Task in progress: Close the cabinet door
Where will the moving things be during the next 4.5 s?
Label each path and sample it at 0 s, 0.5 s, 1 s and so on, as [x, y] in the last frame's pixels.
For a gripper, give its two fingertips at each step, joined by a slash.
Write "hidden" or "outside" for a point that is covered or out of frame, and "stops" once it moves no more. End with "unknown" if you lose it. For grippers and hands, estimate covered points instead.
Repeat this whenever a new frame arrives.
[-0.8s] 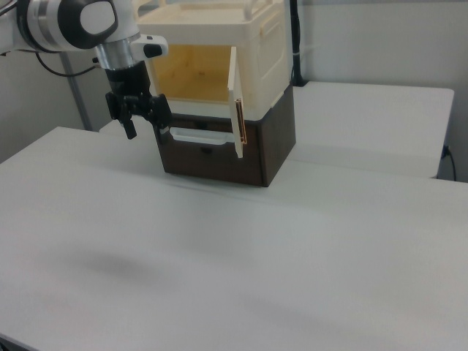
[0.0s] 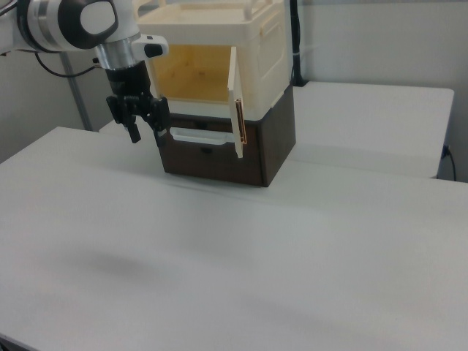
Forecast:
cream cabinet door with copper handle: [236, 100] [236, 100] [236, 100] [236, 100] [236, 100] [221, 100] [210, 94] [201, 82] [195, 74] [195, 74]
gripper: [163, 144]/[139, 141] [154, 146]/[153, 146] [175, 105]/[175, 105] [219, 72]/[219, 72] [255, 88]/[255, 88] [239, 89]/[238, 89] [214, 83]/[214, 83] [182, 62]/[181, 62] [190, 71]/[189, 70] [184, 114]/[184, 114]

